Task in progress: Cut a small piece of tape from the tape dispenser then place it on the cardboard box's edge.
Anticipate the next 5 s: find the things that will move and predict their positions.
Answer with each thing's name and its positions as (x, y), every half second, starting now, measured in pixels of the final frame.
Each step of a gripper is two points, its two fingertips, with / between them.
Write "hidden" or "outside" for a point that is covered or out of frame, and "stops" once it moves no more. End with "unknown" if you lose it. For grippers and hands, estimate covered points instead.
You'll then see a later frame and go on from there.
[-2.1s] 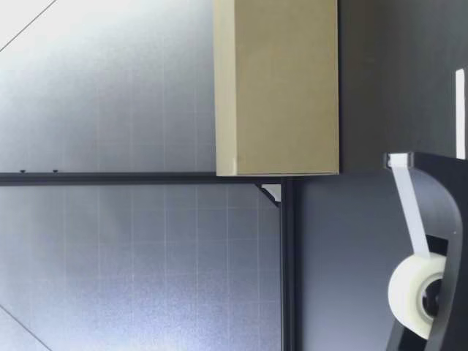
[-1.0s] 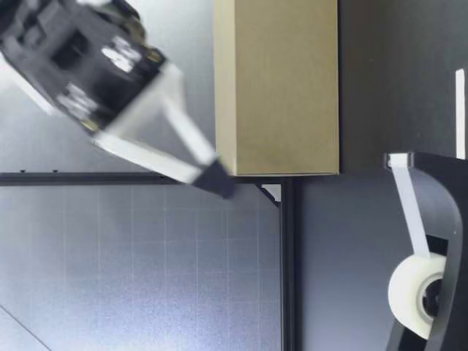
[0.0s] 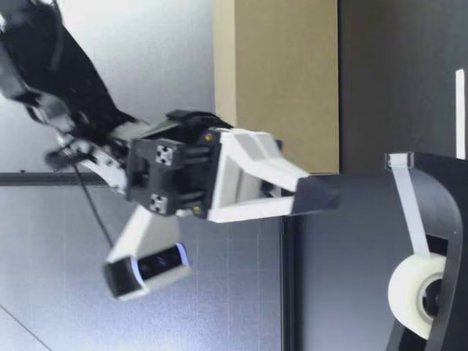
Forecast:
translucent white piece of tape: (407, 192) (407, 192) (407, 192) (407, 192) (404, 191) (386, 187) (371, 145) (379, 117) (399, 110) (423, 108) (239, 129)
robot's right gripper: (310, 201)/(316, 199) (349, 210)/(371, 200) (358, 208)/(380, 197) (372, 206)/(393, 196) (384, 205)/(386, 204) (346, 213)/(347, 212) (339, 155)/(341, 155) (348, 131)/(349, 130) (386, 119)/(386, 119) (385, 123)/(386, 123) (214, 137)/(214, 137)

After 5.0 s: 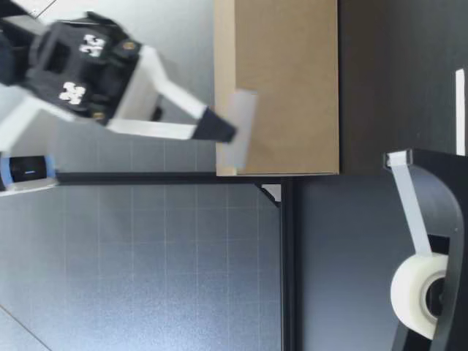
translucent white piece of tape: (239, 129) (171, 173) (173, 198) (180, 200) (180, 207) (179, 214) (183, 204) (200, 187) (222, 177) (226, 170) (234, 171)
robot's left gripper: outside (161, 296)/(152, 310) (156, 246)/(148, 252) (162, 234)/(156, 236) (166, 238)/(165, 238) (166, 238)/(165, 238) (190, 232)/(189, 231) (191, 217)/(189, 215) (210, 201)/(207, 199) (221, 198)/(218, 197) (231, 200)/(229, 198)
robot's right gripper: (214, 137)/(214, 137) (141, 180)/(142, 180) (153, 201)/(153, 201) (156, 200)/(157, 200) (157, 198)/(158, 198) (161, 195)/(165, 198) (162, 164)/(161, 162) (140, 136)/(140, 129) (151, 145)/(152, 144) (189, 161)/(189, 160) (218, 159)/(218, 158)

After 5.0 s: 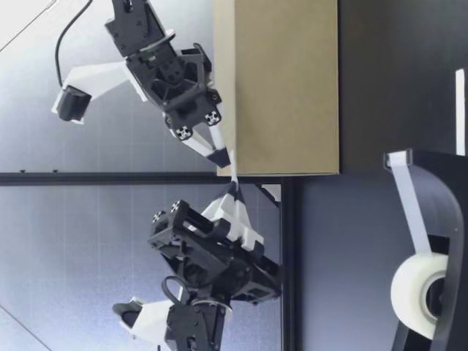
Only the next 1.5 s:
robot's left gripper: (231, 200)/(229, 198) (233, 200)/(230, 198) (250, 210)/(220, 188) (252, 239)/(226, 217)
robot's right gripper: (218, 159)/(218, 158) (222, 166)/(222, 166) (222, 170)/(222, 170) (149, 178)/(149, 178)

